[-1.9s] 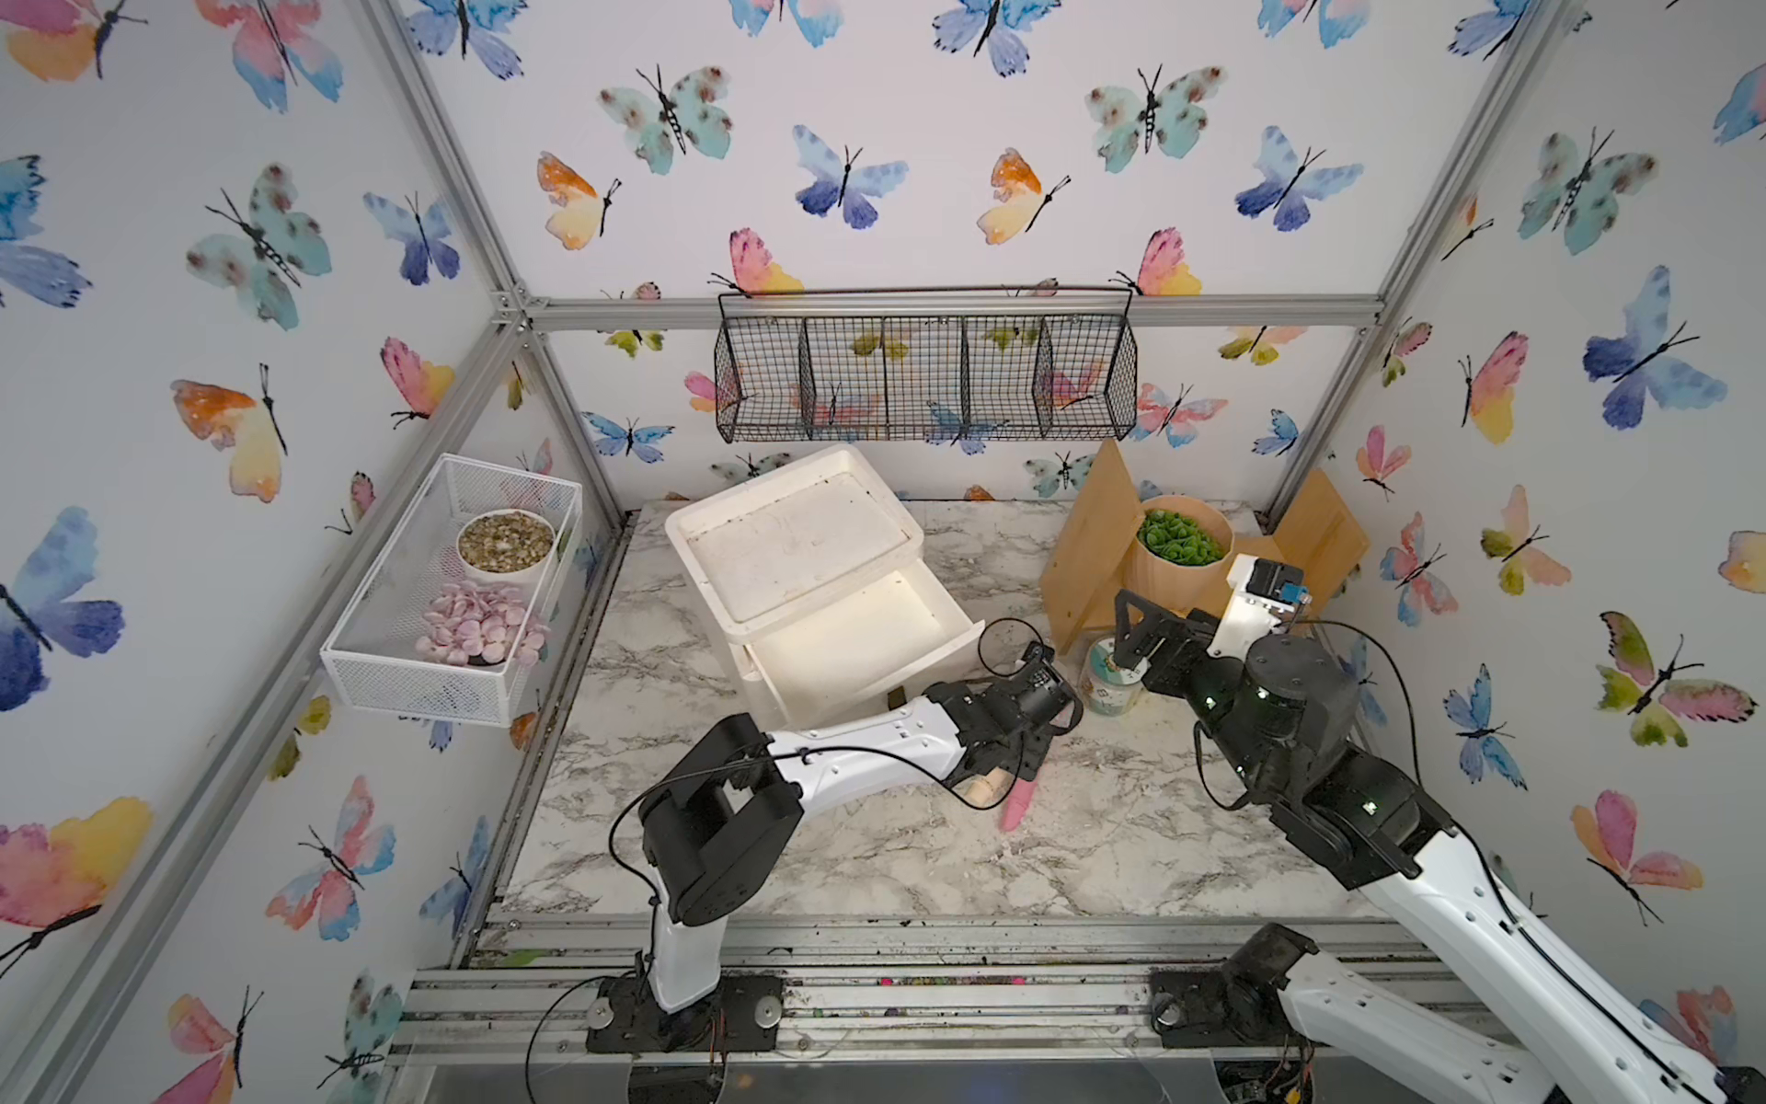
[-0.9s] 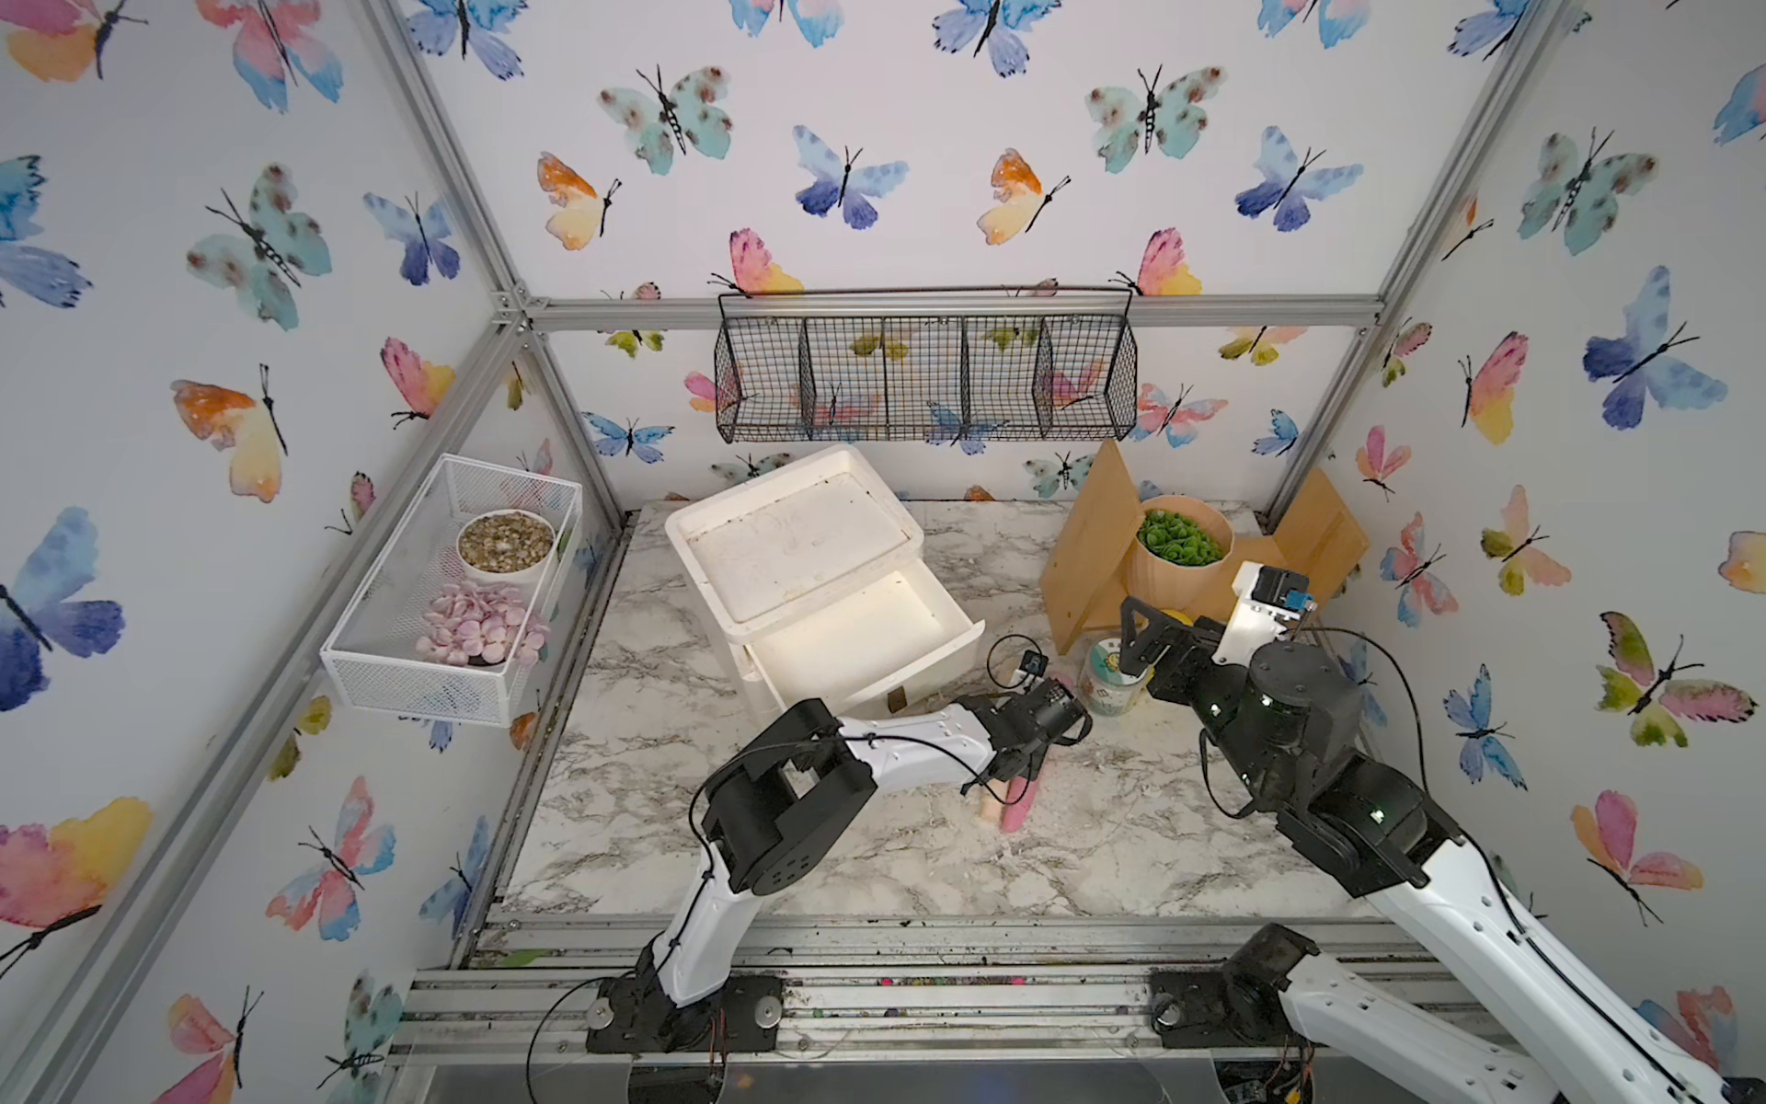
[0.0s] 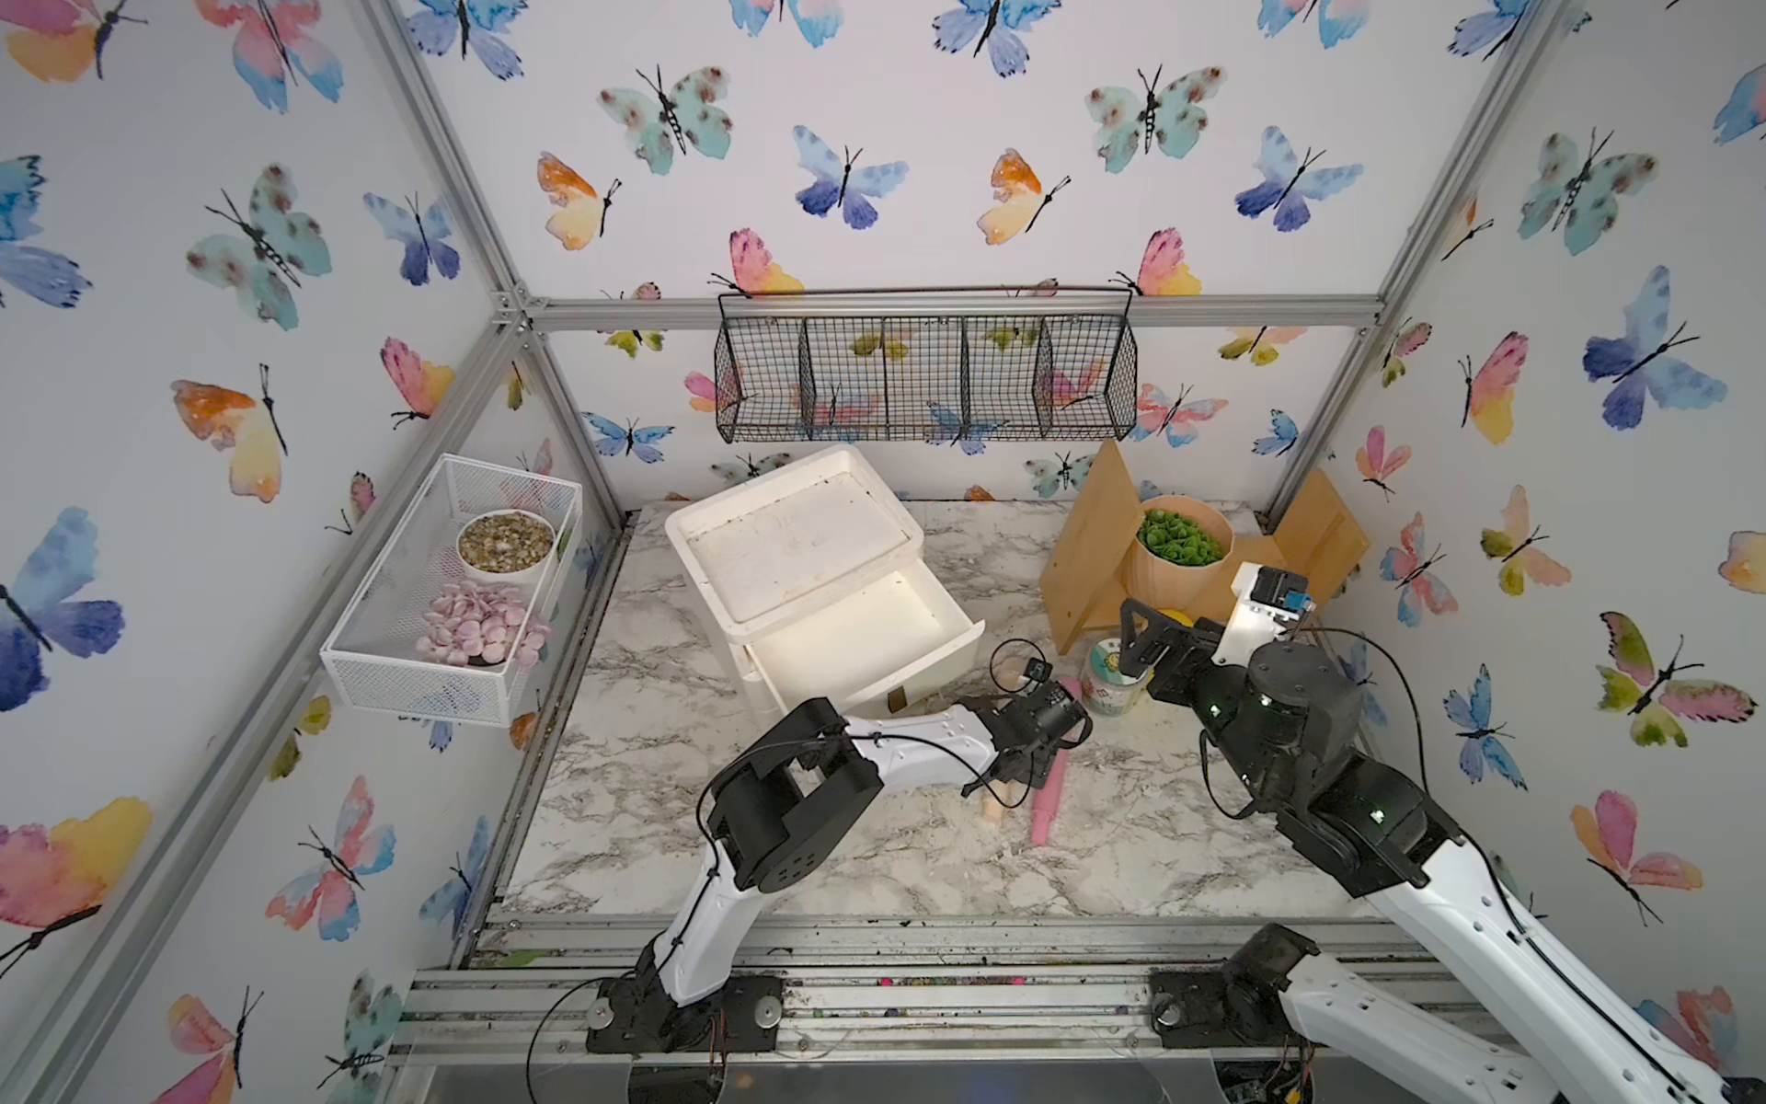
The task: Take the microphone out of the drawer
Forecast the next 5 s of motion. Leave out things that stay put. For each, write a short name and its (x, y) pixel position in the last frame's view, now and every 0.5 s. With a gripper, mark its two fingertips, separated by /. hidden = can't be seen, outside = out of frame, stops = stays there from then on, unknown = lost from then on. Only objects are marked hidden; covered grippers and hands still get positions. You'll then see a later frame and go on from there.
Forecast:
beige microphone: (1004, 742) (1013, 742) (989, 741) (965, 740) (974, 740) stops
white drawer with brown handle: (861, 646) (861, 646) (861, 646) (861, 646) (861, 646) (861, 646) (861, 646) (859, 646) (845, 639) (827, 623) (818, 606)
robot's left gripper: (990, 734)/(1036, 754) (1005, 706)/(1052, 723) (995, 633)/(1050, 651) (802, 548)/(864, 544) (740, 567)/(796, 550) (735, 578)/(789, 560) (713, 586)/(766, 564) (696, 585)/(736, 566) stops
robot's right gripper: (1125, 603)/(1196, 622) (1115, 597)/(1190, 614) (1102, 602)/(1155, 605) (1040, 658)/(1043, 657) (997, 709)/(1000, 709) (949, 682)/(951, 681) (912, 690)/(914, 690) (898, 703)/(900, 702) (881, 695)/(883, 694) (848, 678)/(850, 677) (869, 668)/(872, 667)

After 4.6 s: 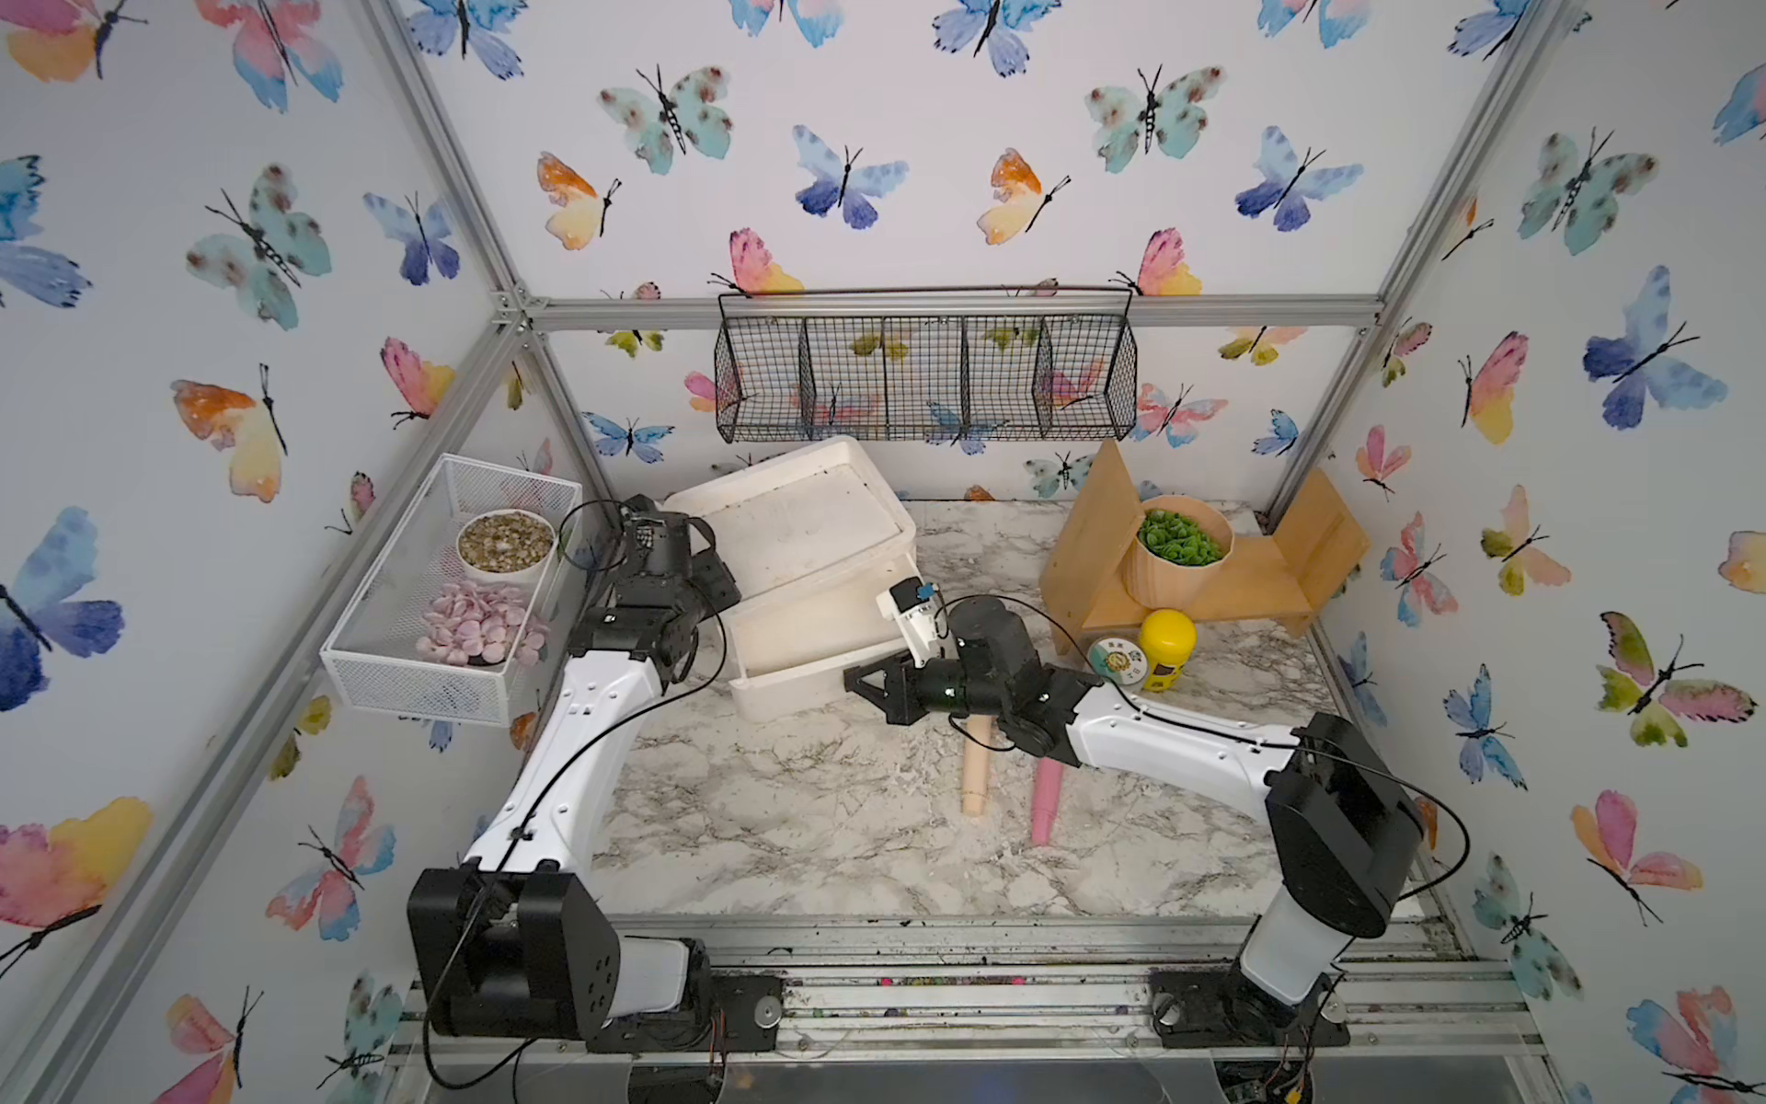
white drawer with brown handle: (822, 618) (817, 601) (812, 585) (805, 570) stops
white drawer with brown handle: hidden hidden (814, 610) (814, 610) (814, 610) (814, 610) (814, 610) (814, 610) (819, 620) (842, 648) (862, 666)
robot's right gripper: (848, 678)/(851, 677) (879, 653)/(882, 652) (855, 627)/(858, 625) (832, 608)/(838, 606) (865, 643)/(891, 634) (864, 664)/(888, 664) (828, 638)/(848, 641) (832, 644)/(841, 645) (840, 654)/(843, 654) (874, 693)/(877, 693) (907, 721)/(909, 721)

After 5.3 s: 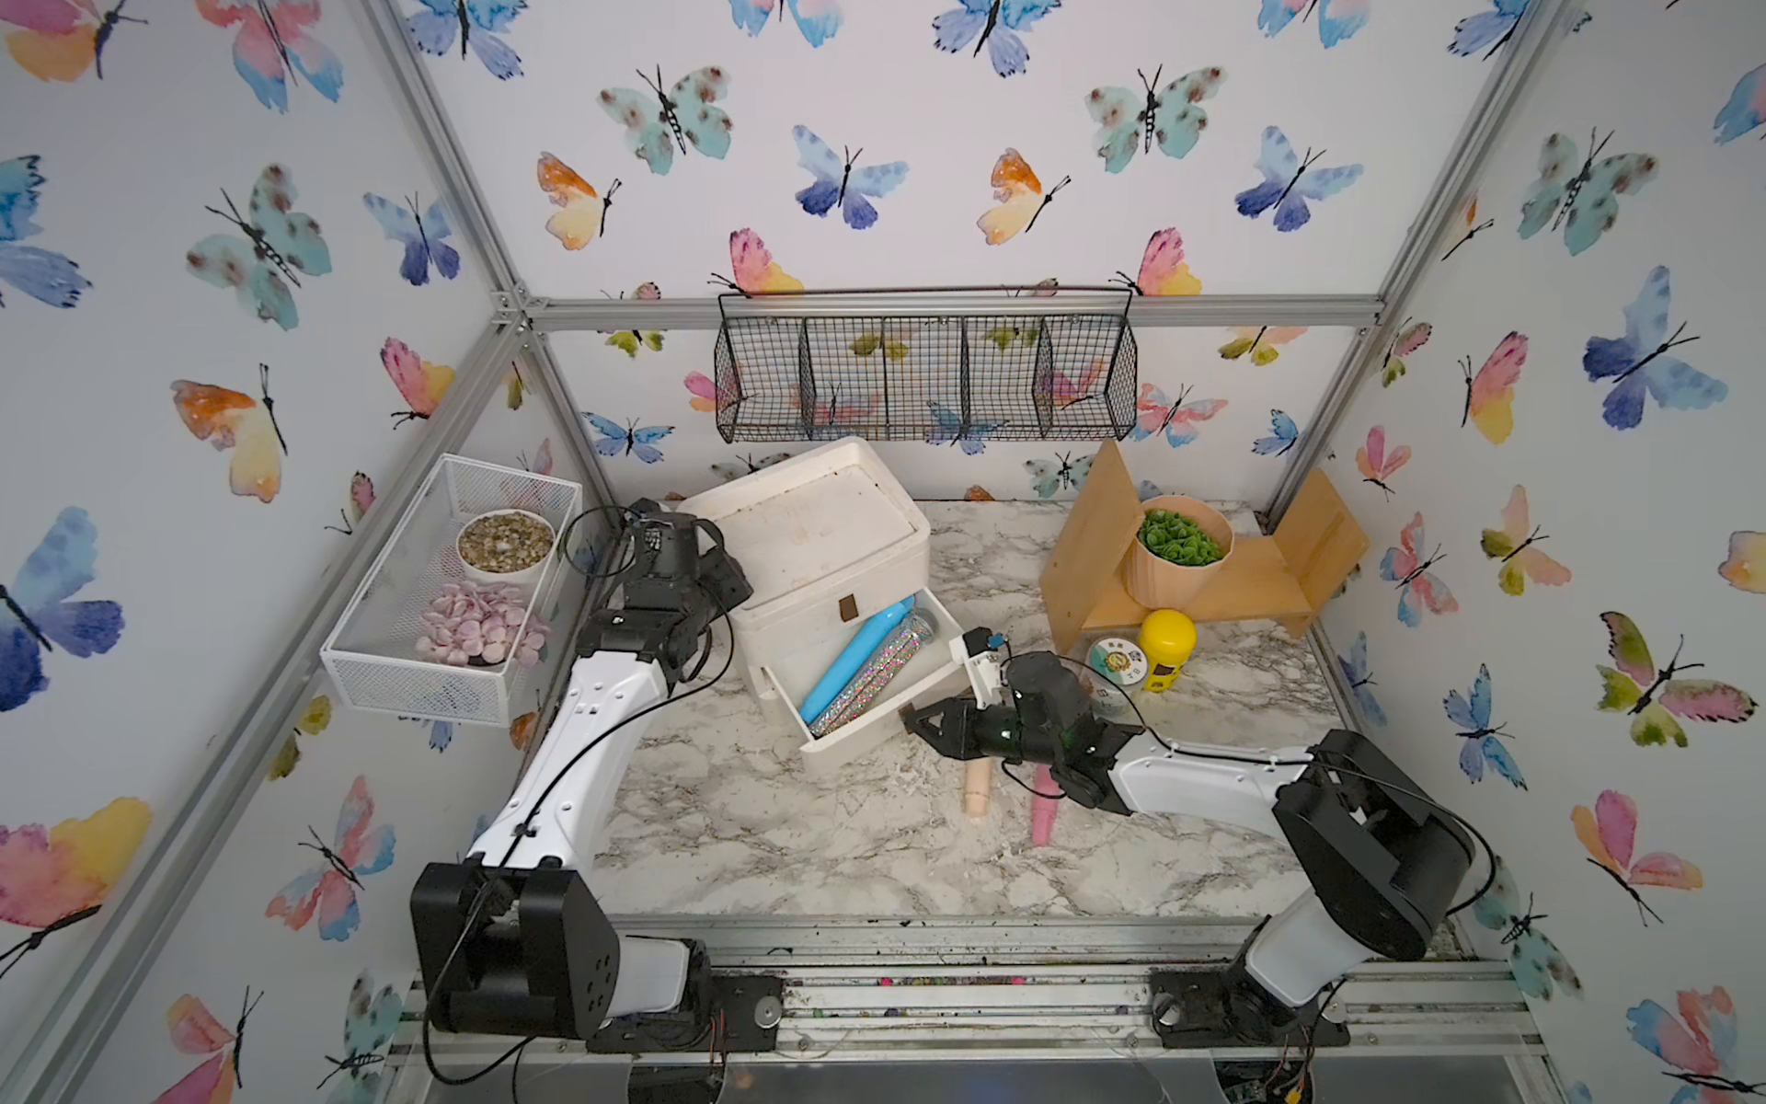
robot's left gripper: (710, 583)/(741, 565) (701, 575)/(747, 556) (735, 571)/(782, 562) (875, 634)/(917, 651) (889, 656)/(923, 674) (883, 648)/(916, 666) (876, 647)/(908, 666) (877, 649)/(909, 668) (884, 652)/(906, 667) (882, 643)/(905, 658) (879, 624)/(904, 638)
robot's right gripper: (904, 723)/(914, 722) (908, 717)/(946, 709) (941, 687)/(998, 675) (952, 662)/(1013, 650) (973, 669)/(1034, 659) stops

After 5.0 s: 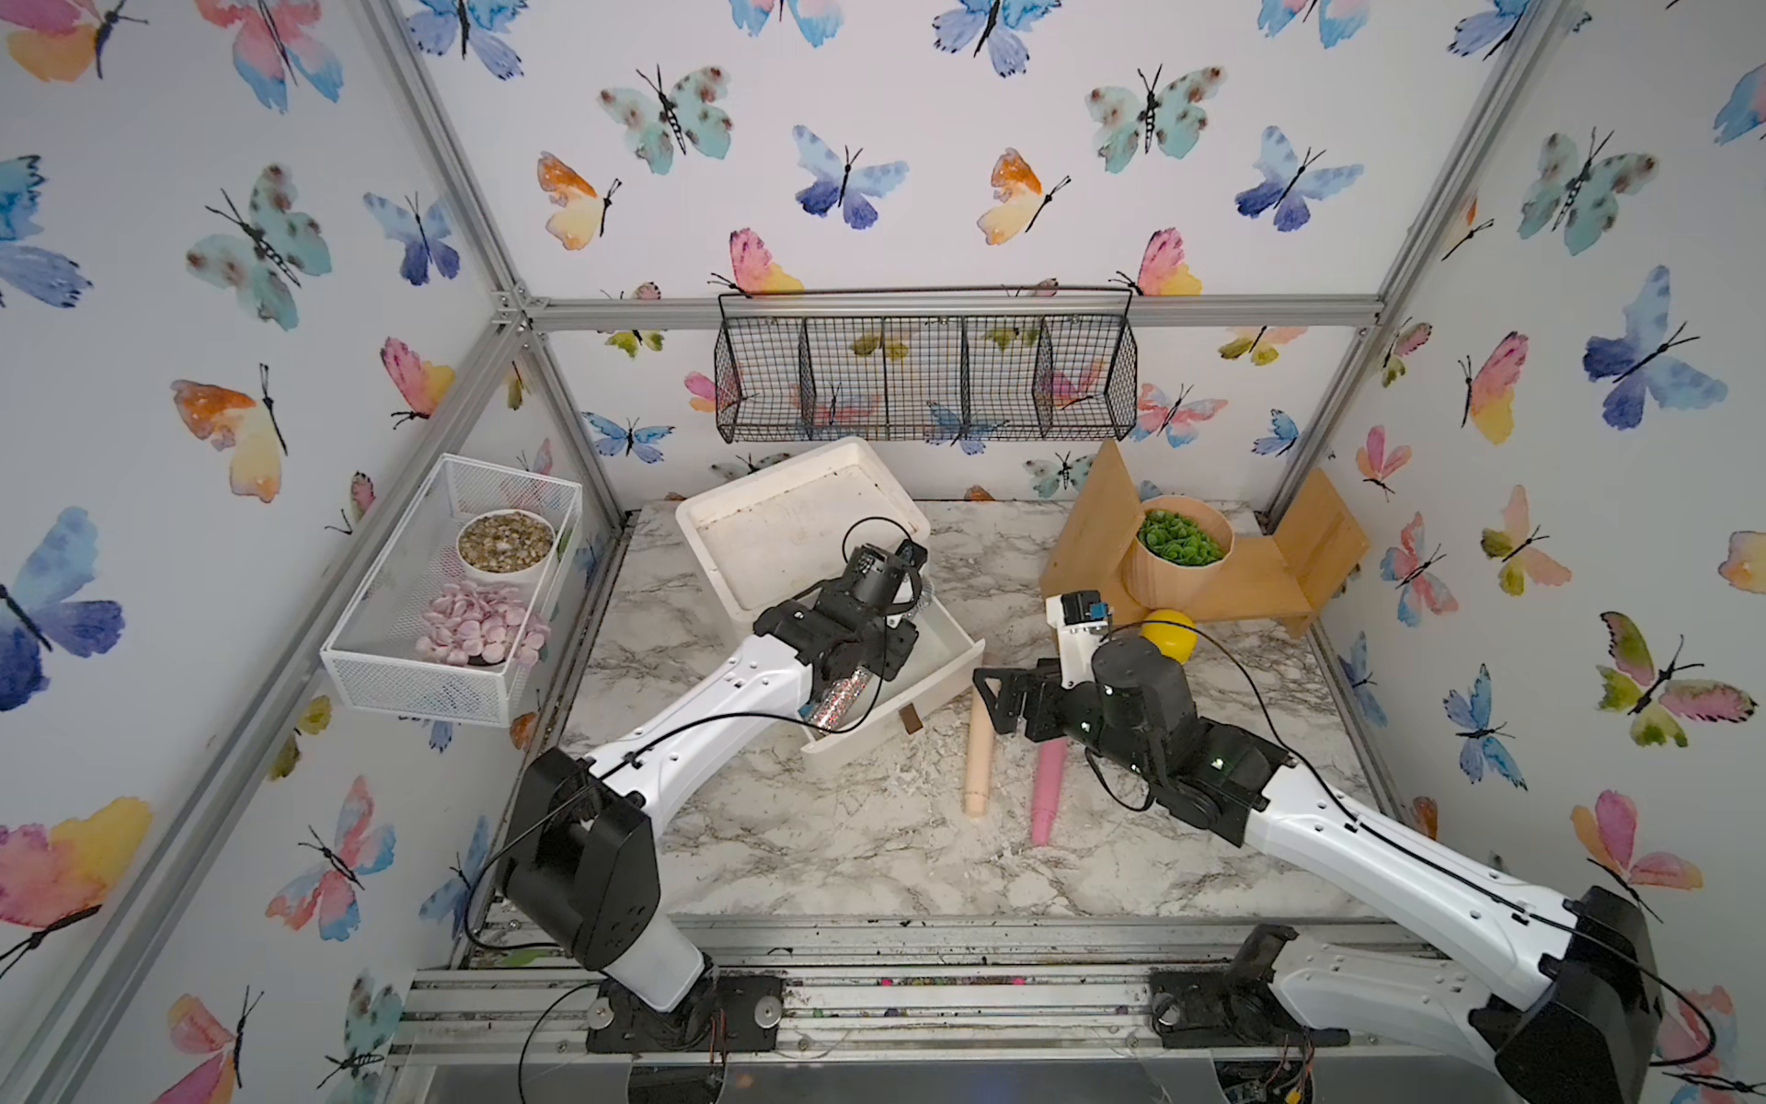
glittery silver microphone: (869, 654) (918, 669) (967, 684) (1007, 707) (1027, 726) stops
robot's left gripper: (879, 624)/(904, 638) (896, 610)/(923, 619) (956, 642)/(984, 644) (1009, 678)/(1036, 683) (1018, 693)/(1044, 697) (1022, 704)/(1047, 708) (1019, 703)/(1052, 709) (1025, 688)/(1065, 696) (1003, 618)/(1048, 631) (913, 600)/(958, 621) (834, 638)/(879, 656)
robot's right gripper: (974, 675)/(1036, 665) (980, 667)/(1043, 658) (1021, 661)/(1089, 658) (1053, 662)/(1122, 667) (1063, 664)/(1132, 670) (1063, 665)/(1132, 670) (1063, 665)/(1132, 670) (1063, 665)/(1133, 667) (1050, 649)/(1119, 646) (1007, 650)/(1073, 642) (996, 645)/(1061, 636)

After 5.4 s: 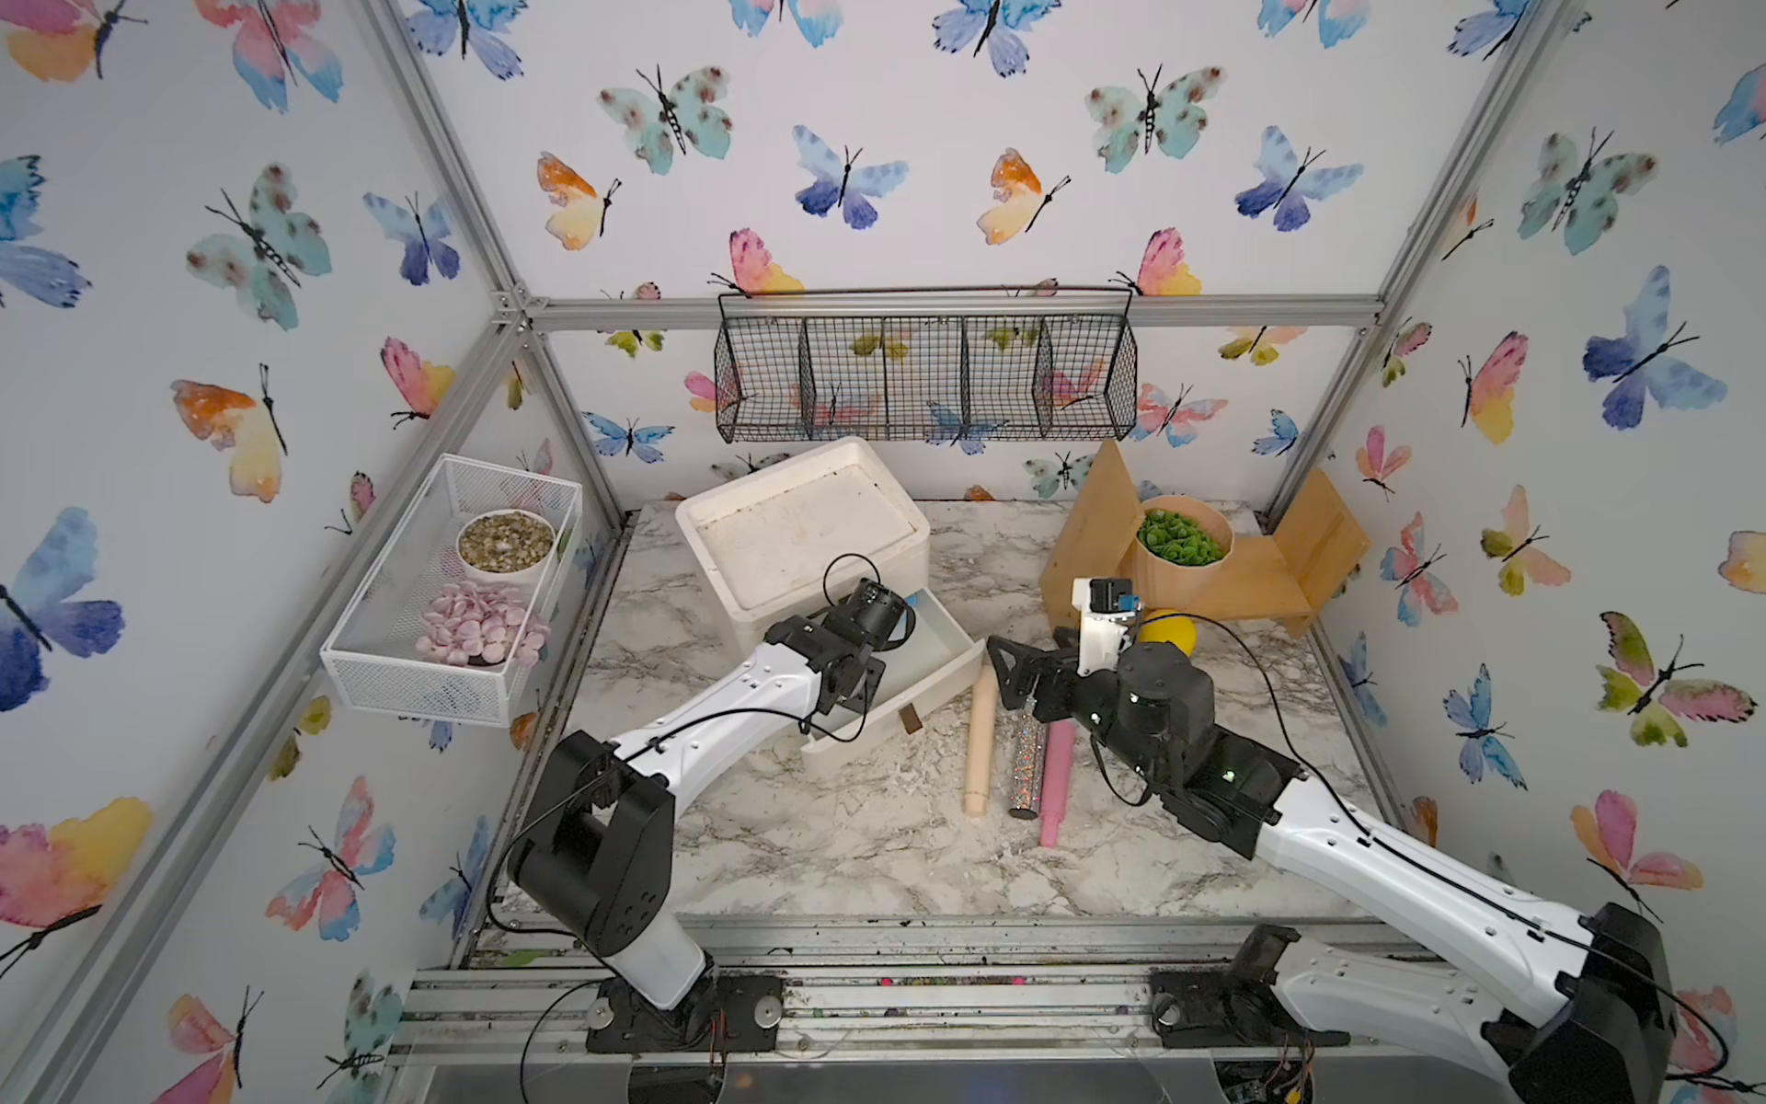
blue microphone: (855, 657) (859, 663) (861, 665) (861, 665) (858, 665) (860, 661) (865, 658) (878, 629) (924, 620) (977, 627) (1018, 704)
robot's left gripper: (811, 664)/(855, 681) (822, 668)/(863, 686) (837, 675)/(866, 688) (836, 680)/(859, 690) (829, 680)/(851, 692) (836, 670)/(855, 687) (840, 672)/(857, 691) (850, 649)/(869, 667) (887, 604)/(910, 615) (966, 660)/(990, 665) (1001, 726)/(1025, 732)
robot's right gripper: (989, 641)/(1054, 632) (989, 641)/(1054, 632) (992, 640)/(1056, 631) (992, 639)/(1057, 631) (991, 640)/(1055, 631) (984, 627)/(1049, 617) (982, 628)/(1048, 617) (988, 629)/(1054, 618) (1023, 638)/(1092, 635) (1084, 645)/(1156, 658) (1095, 647)/(1165, 663)

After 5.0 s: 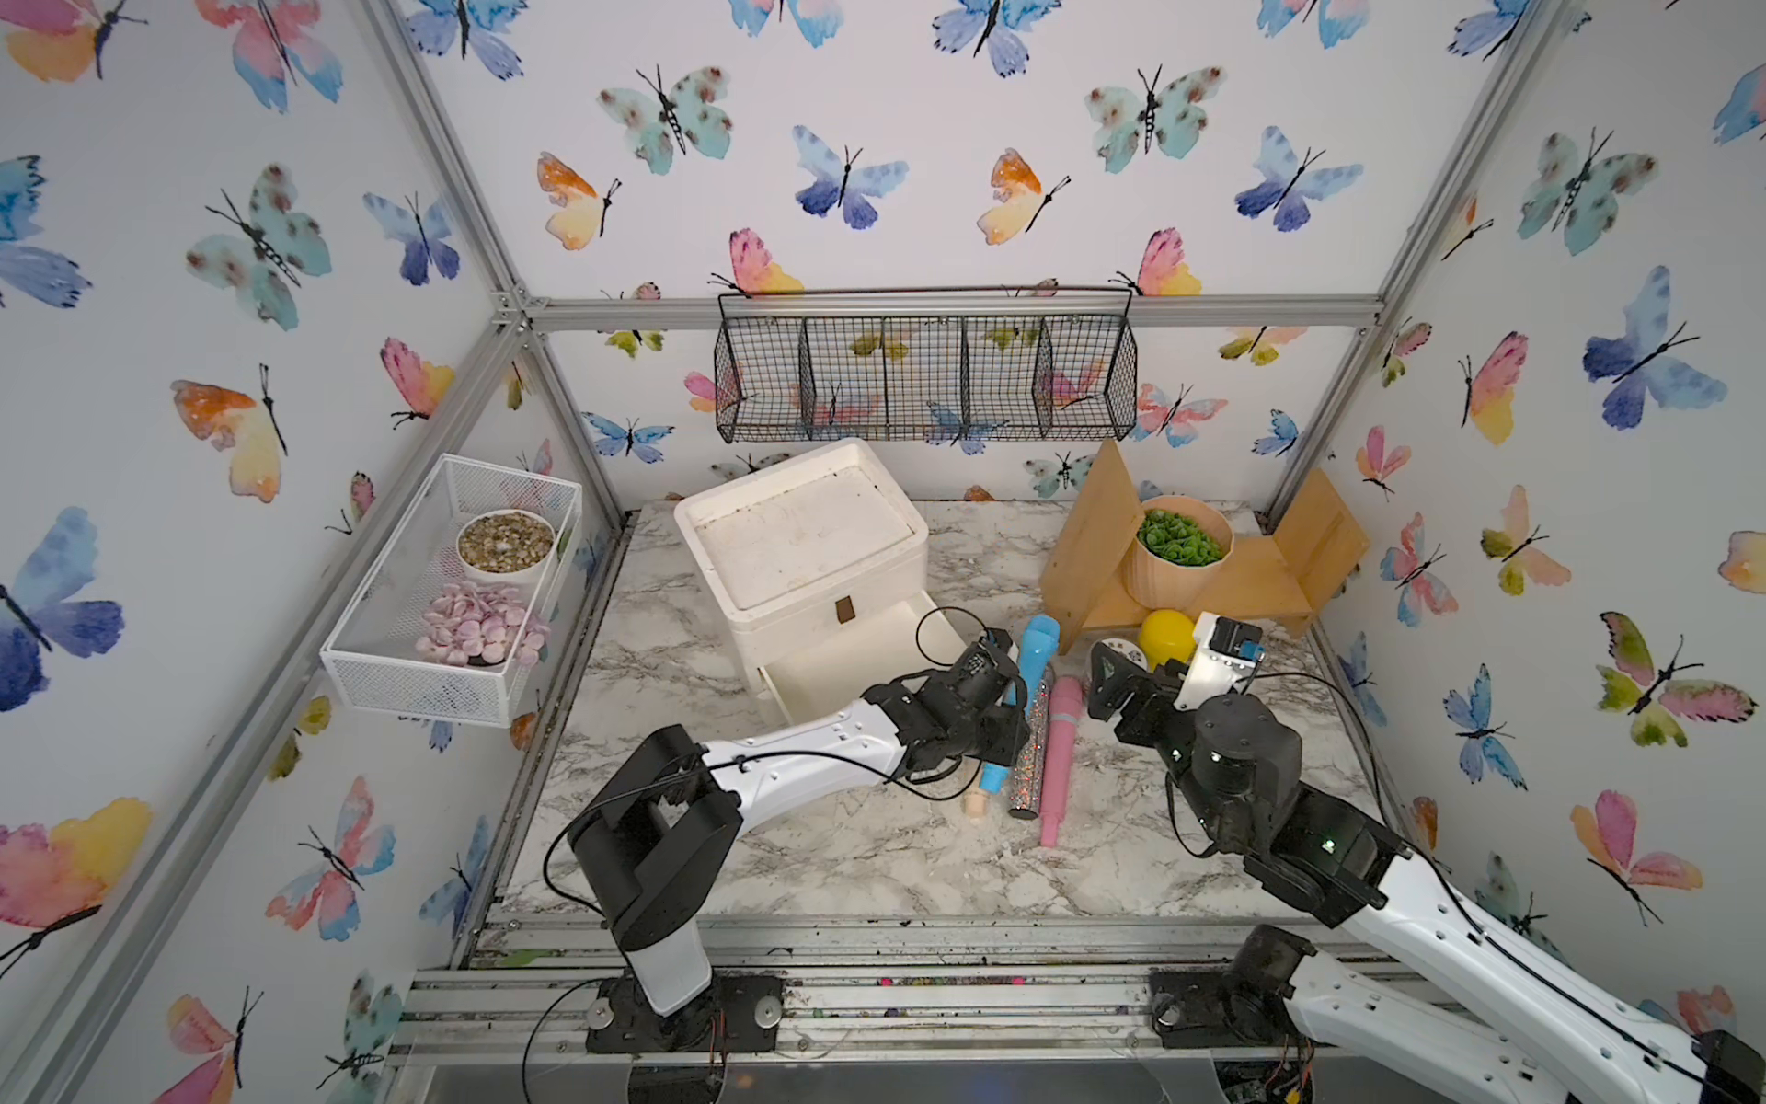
white drawer with brown handle: (864, 671) (864, 671) (864, 671) (864, 671) (864, 671) (864, 671) (864, 671) (855, 657) (828, 625) (816, 614) (814, 613)
robot's left gripper: (1001, 726)/(1025, 732) (997, 733)/(1021, 736) (994, 739)/(1018, 740) (990, 744)/(1017, 746) (991, 729)/(1025, 731) (986, 732)/(1008, 735) (944, 740)/(946, 741) (898, 703)/(900, 703) (861, 657)/(863, 657) (853, 663)/(854, 663) (841, 670)/(843, 670)
robot's right gripper: (1095, 647)/(1165, 663) (1102, 655)/(1171, 672) (1101, 659)/(1170, 676) (1101, 659)/(1169, 677) (1096, 659)/(1165, 675) (1096, 659)/(1166, 675) (1073, 659)/(1142, 672) (1059, 657)/(1126, 668) stops

